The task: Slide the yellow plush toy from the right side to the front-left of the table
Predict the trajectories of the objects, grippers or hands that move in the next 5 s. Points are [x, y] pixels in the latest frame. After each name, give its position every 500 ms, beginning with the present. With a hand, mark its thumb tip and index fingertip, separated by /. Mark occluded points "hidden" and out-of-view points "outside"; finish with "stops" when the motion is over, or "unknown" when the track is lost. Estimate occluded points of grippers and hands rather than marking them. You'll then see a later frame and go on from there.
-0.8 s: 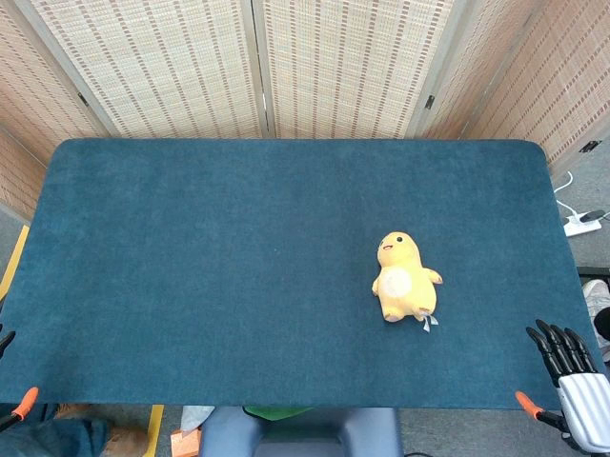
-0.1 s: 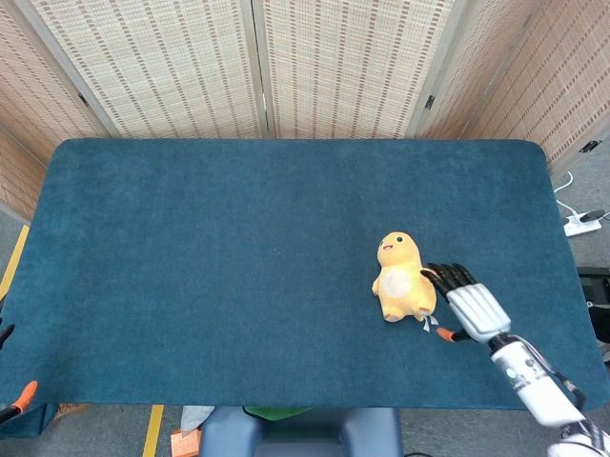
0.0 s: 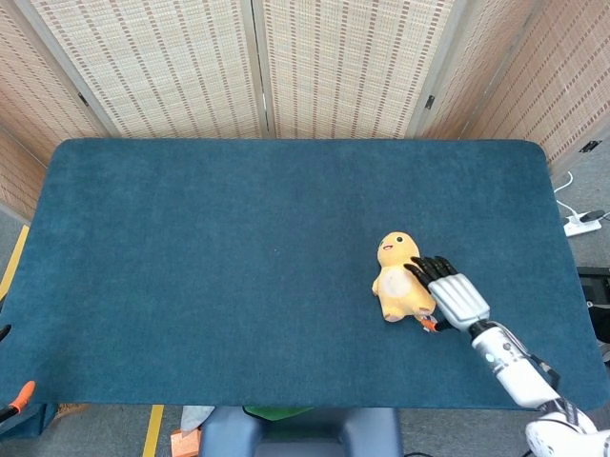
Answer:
yellow plush toy: [404, 278] [400, 277] [325, 308] [278, 329] [275, 333] [276, 333] [276, 333] [276, 333] [276, 334] [263, 336] [207, 335]
left robot hand: [33, 383]/[10, 327] [30, 384]/[7, 327] [30, 384]/[7, 327] [30, 385]/[7, 328] [34, 386]/[11, 329] [67, 387]/[51, 329] [177, 380]/[193, 331] [250, 370]/[284, 328] [273, 364]/[306, 327] [263, 364]/[290, 333] [209, 366]/[235, 334]
right robot hand: [422, 321]/[404, 266] [404, 304]/[390, 271] [337, 336]/[315, 306] [293, 357]/[263, 328] [301, 366]/[264, 328] [367, 367]/[337, 309] [476, 400]/[475, 335] [535, 413]/[549, 345] [541, 410]/[559, 342] [538, 411]/[555, 342] [527, 416]/[540, 347]

